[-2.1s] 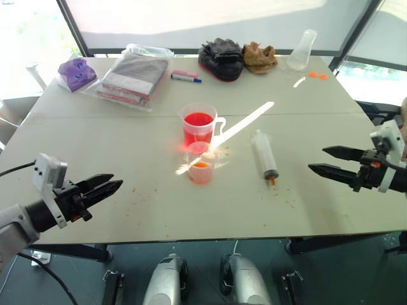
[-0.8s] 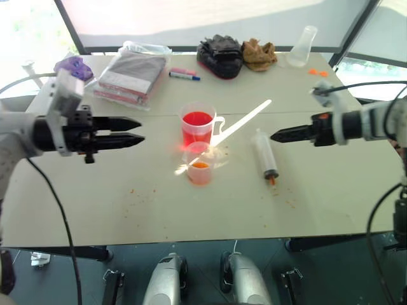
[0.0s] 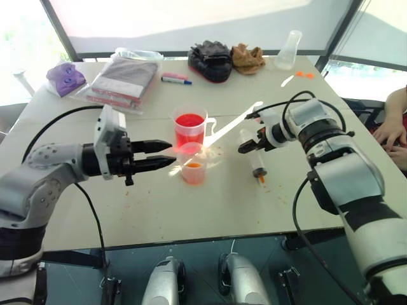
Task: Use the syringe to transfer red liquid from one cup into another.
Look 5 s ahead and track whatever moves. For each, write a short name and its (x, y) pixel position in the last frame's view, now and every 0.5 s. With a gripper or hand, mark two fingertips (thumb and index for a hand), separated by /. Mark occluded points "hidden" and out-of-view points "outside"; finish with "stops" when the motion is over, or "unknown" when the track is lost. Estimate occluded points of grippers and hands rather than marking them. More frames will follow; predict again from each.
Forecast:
clear plastic syringe with orange tip: (253, 156) (260, 154) (235, 32) (196, 52) (178, 72) (179, 84) (179, 90) (183, 89) (184, 86) (181, 86) (183, 75)
left gripper: (177, 159)/(173, 146) (167, 163)/(163, 149) (132, 107)/(123, 97) (147, 62)/(138, 51) (166, 33)/(158, 21) (176, 46)/(170, 33) (178, 53)/(176, 46) (181, 51)/(179, 45) (182, 46)/(180, 40) (178, 43)/(173, 35) (160, 66)/(153, 54)
right gripper: (238, 151)/(242, 146) (244, 150)/(250, 143) (218, 15)/(234, 9) (180, 36)/(199, 30) (163, 63)/(181, 57) (165, 75)/(182, 69) (166, 81)/(183, 75) (169, 81)/(187, 75) (171, 80)/(188, 75) (168, 82)/(185, 75) (169, 70)/(186, 62)

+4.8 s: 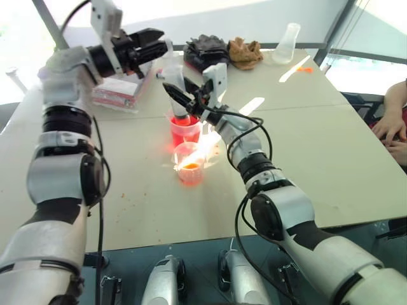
clear plastic syringe with orange tip: (177, 87) (188, 67) (188, 91) (186, 102) (187, 103) (186, 107) (186, 110) (186, 114) (187, 121) (198, 104) (235, 101)
left gripper: (171, 44)/(165, 32) (150, 87)/(143, 74) (158, 85)/(151, 72) (176, 67)/(173, 51) (167, 63)/(163, 49) (174, 64)/(171, 48) (185, 65)/(184, 54) (189, 70)/(187, 64) (189, 81)/(187, 75) (170, 68)/(166, 57) (144, 107)/(135, 96)
right gripper: (163, 83)/(180, 76) (175, 61)/(193, 53) (173, 86)/(193, 77) (170, 96)/(192, 86) (171, 99)/(193, 89) (171, 103)/(192, 93) (170, 106)/(191, 96) (170, 108)/(191, 98) (170, 113)/(190, 103) (182, 95)/(202, 86) (220, 89)/(238, 83)
hand on the left: (403, 140)/(387, 146) (406, 144)/(392, 150) (406, 143)/(391, 149) (406, 146)/(394, 151) stops
hand on the right: (390, 142)/(386, 148) (395, 147)/(391, 152) (394, 146)/(390, 152) (397, 149)/(393, 154) stops

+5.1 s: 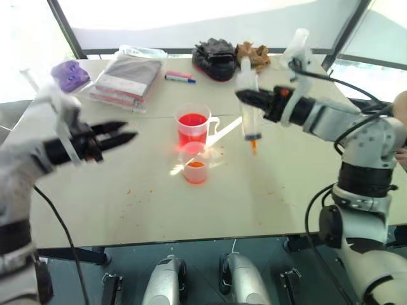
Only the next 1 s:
clear plastic syringe with orange tip: (249, 105) (247, 161) (256, 163)
left gripper: (138, 133)/(128, 123) (129, 139)/(113, 136) (130, 149)/(114, 148)
right gripper: (235, 93)/(252, 88) (235, 149)/(240, 146) (260, 134)/(278, 130)

